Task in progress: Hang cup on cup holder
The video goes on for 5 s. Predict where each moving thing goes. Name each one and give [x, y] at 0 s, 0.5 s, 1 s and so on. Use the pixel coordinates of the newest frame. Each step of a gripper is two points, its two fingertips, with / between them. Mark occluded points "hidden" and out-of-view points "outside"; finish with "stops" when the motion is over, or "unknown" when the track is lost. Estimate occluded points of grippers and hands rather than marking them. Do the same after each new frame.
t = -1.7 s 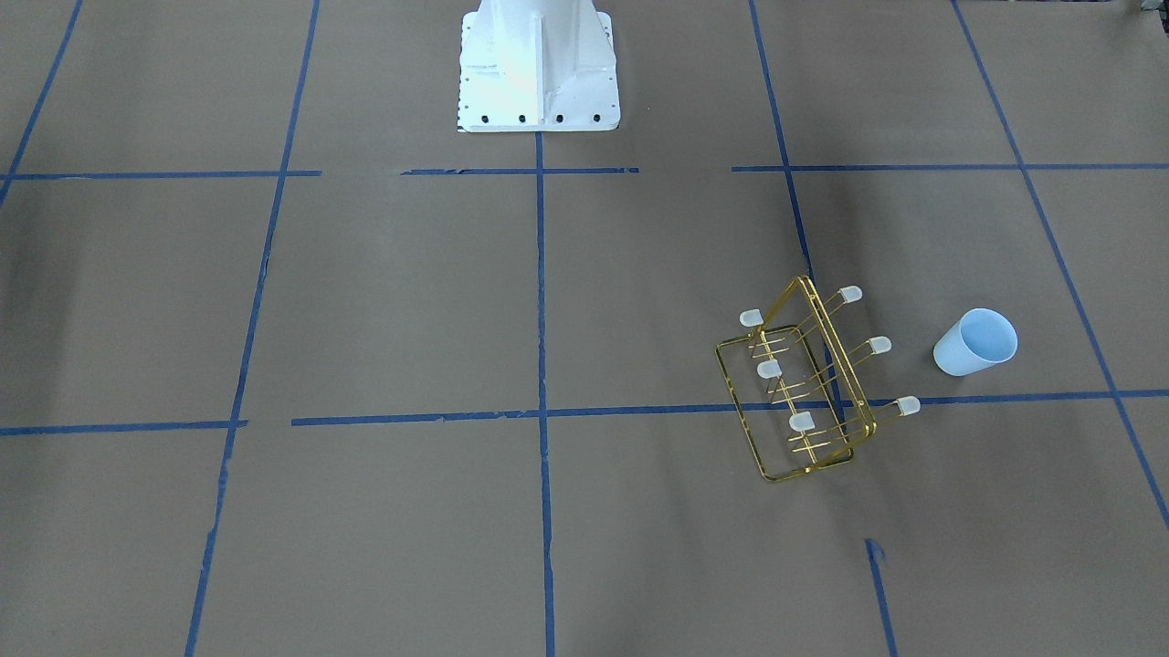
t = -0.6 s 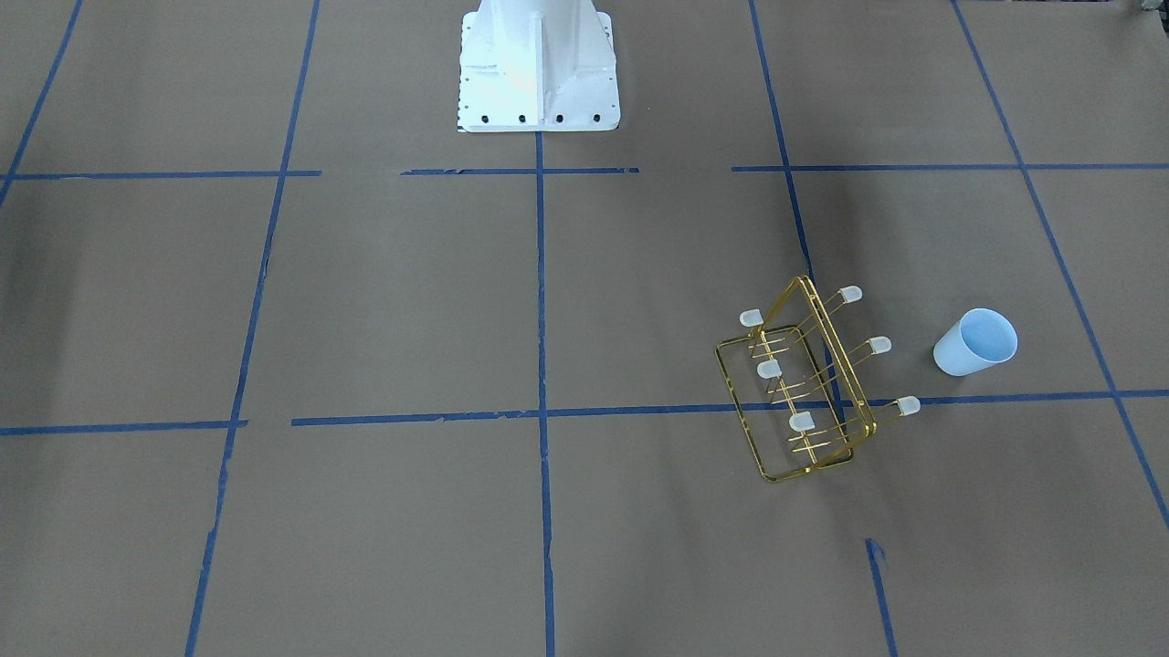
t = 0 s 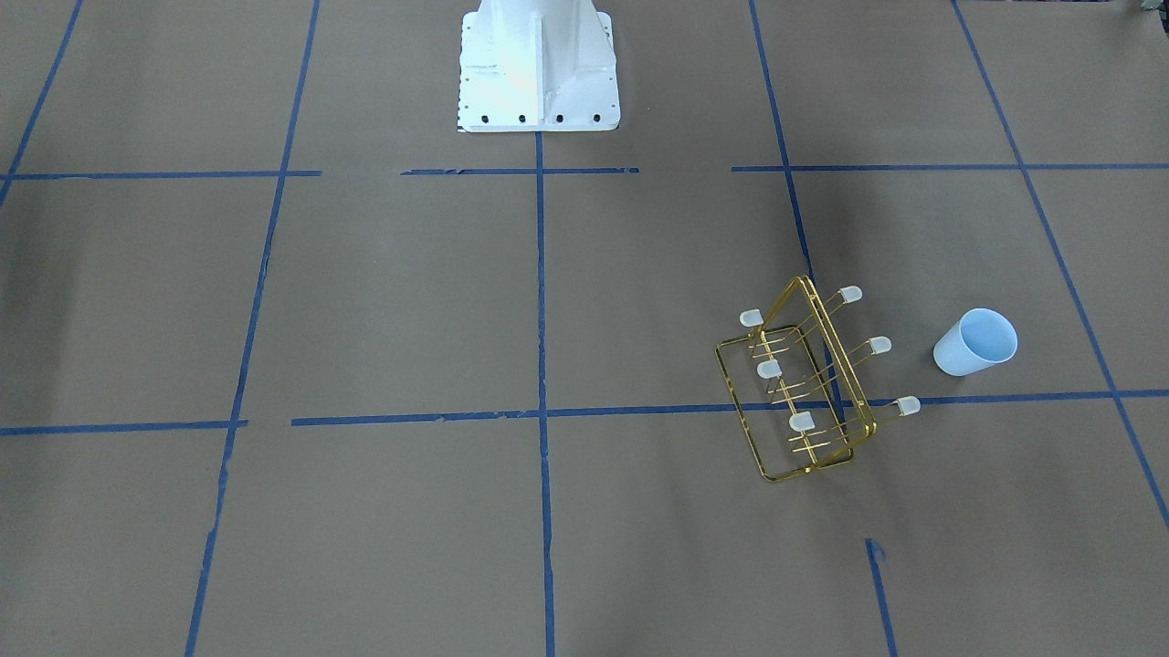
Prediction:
robot's left gripper: outside outside outside outside outside/[1144, 271] [1153, 291]/[1070, 284] [1096, 281]/[1024, 276] [1088, 272]/[1021, 272] [1072, 278]/[1008, 283] [1038, 291]/[977, 299] [1012, 297]/[952, 305]

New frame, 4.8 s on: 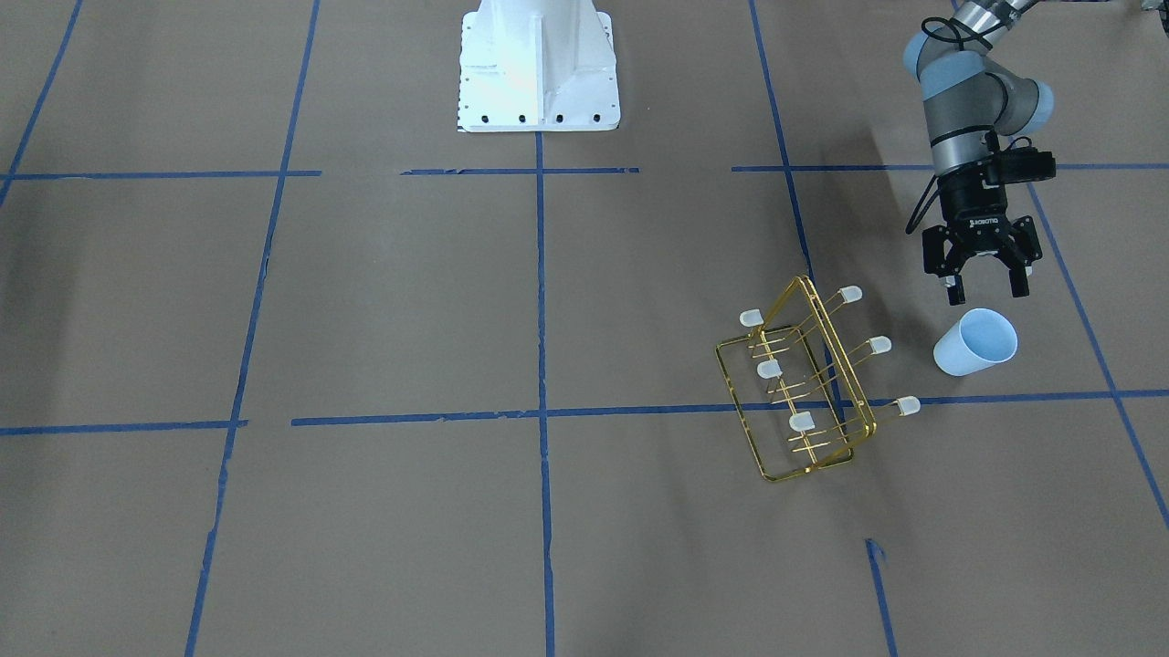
robot's left gripper: [1021, 297]/[961, 305] [1004, 298]/[944, 306] [994, 304]/[934, 312] [1006, 315]/[946, 324] [1008, 331]/[947, 341] [1006, 349]/[947, 360] [1011, 362]/[952, 374] [1005, 365]/[946, 377] [990, 368]/[935, 379] [984, 372]/[939, 380] [979, 362]/[936, 367]

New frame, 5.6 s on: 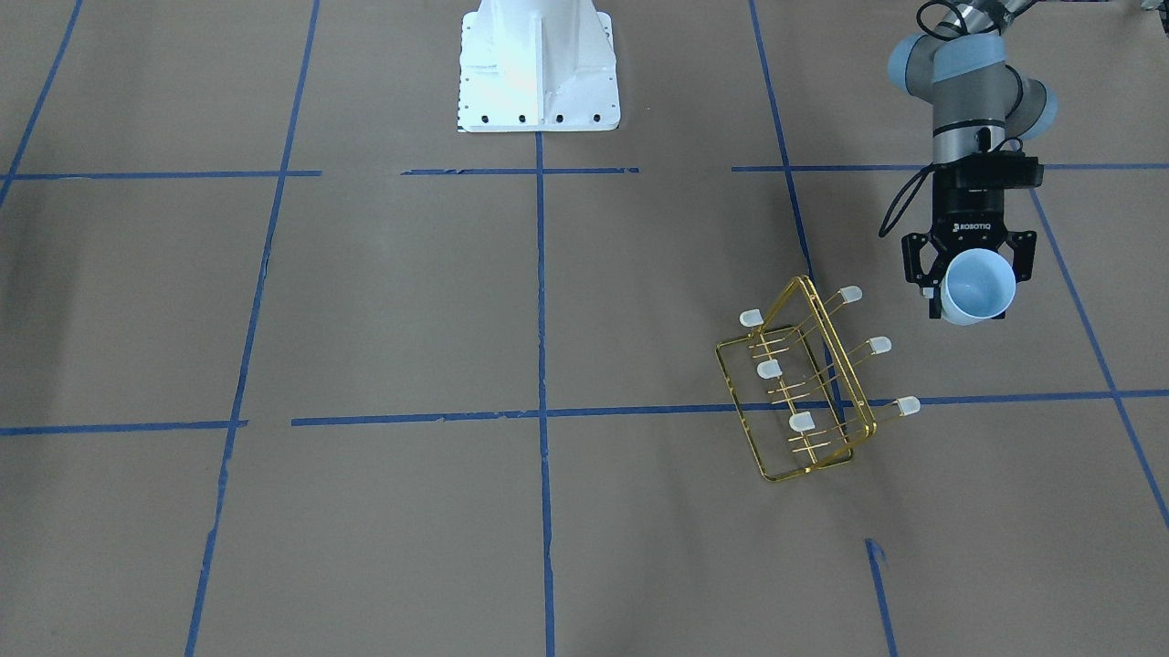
light blue cup: [975, 288] [997, 275] [1019, 262] [1061, 251] [1066, 245] [1008, 247] [950, 249] [904, 255] [886, 268] [873, 277] [867, 283]
robot's left gripper: [995, 321]/[939, 322] [1032, 300]/[965, 304] [1073, 289]/[1011, 303] [1118, 266]/[1077, 290] [1122, 238]/[1111, 263] [1032, 215]/[1050, 234] [941, 239]/[967, 253] [915, 258]/[943, 271] [898, 270]/[926, 281] [879, 285]/[907, 296] [871, 292]/[900, 302]

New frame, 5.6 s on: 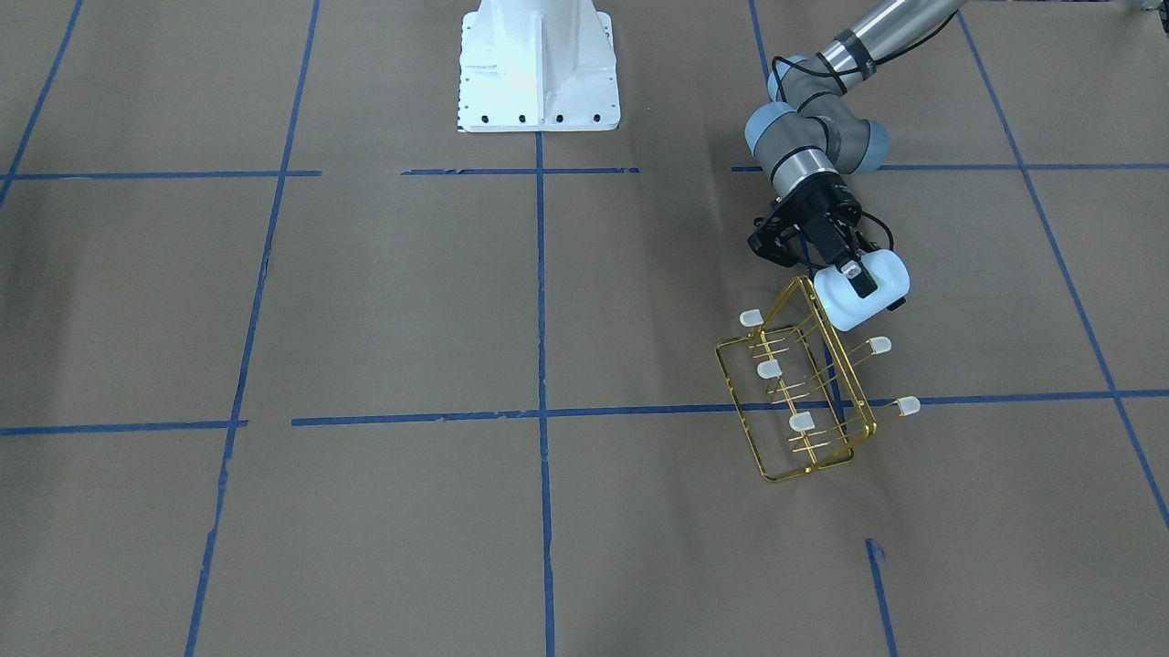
light blue cup: [860, 290] [849, 300] [838, 308] stops
robot's left gripper: [870, 295]/[897, 306] [866, 298]/[894, 309] [857, 292]/[894, 307] [876, 283]/[906, 303] [949, 239]/[957, 274] [1004, 215]/[964, 267] [1001, 232]/[922, 265] [994, 228]/[904, 237] [977, 246]/[891, 229] [993, 274]/[913, 243] [1063, 300]/[988, 270]

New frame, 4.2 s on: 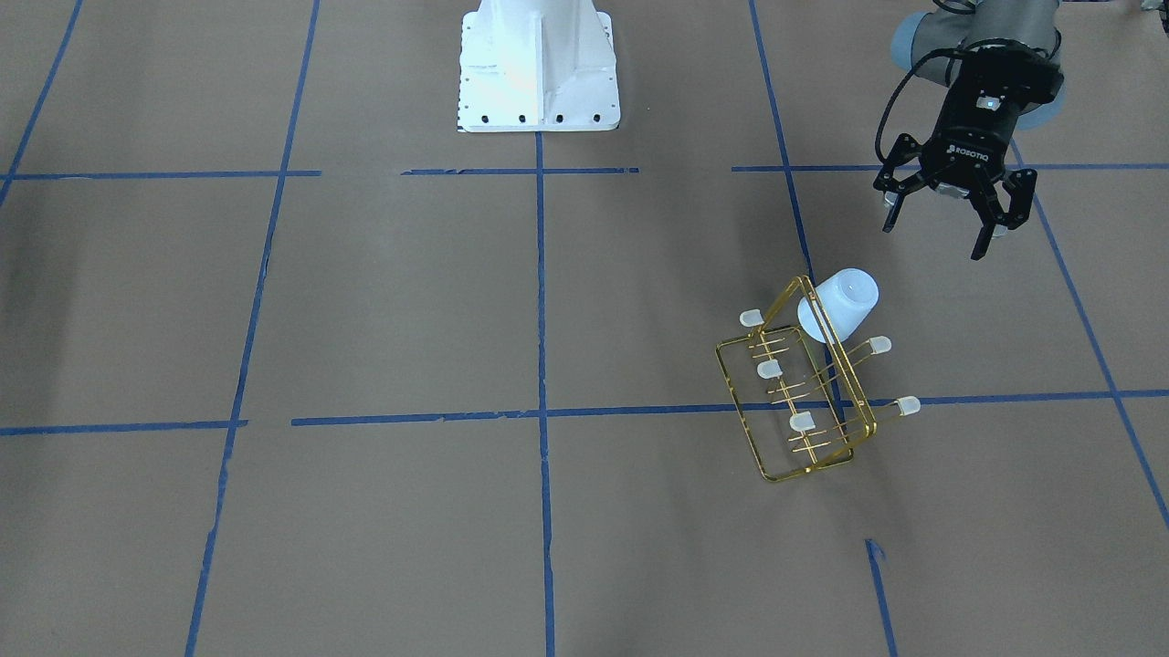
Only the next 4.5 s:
robot's left gripper: [973, 257]/[890, 233] [1016, 282]/[939, 248] [1086, 304]/[1014, 277] [1137, 293]/[1073, 279] [1167, 288]/[1105, 276] outside/[1139, 277] outside outside outside outside

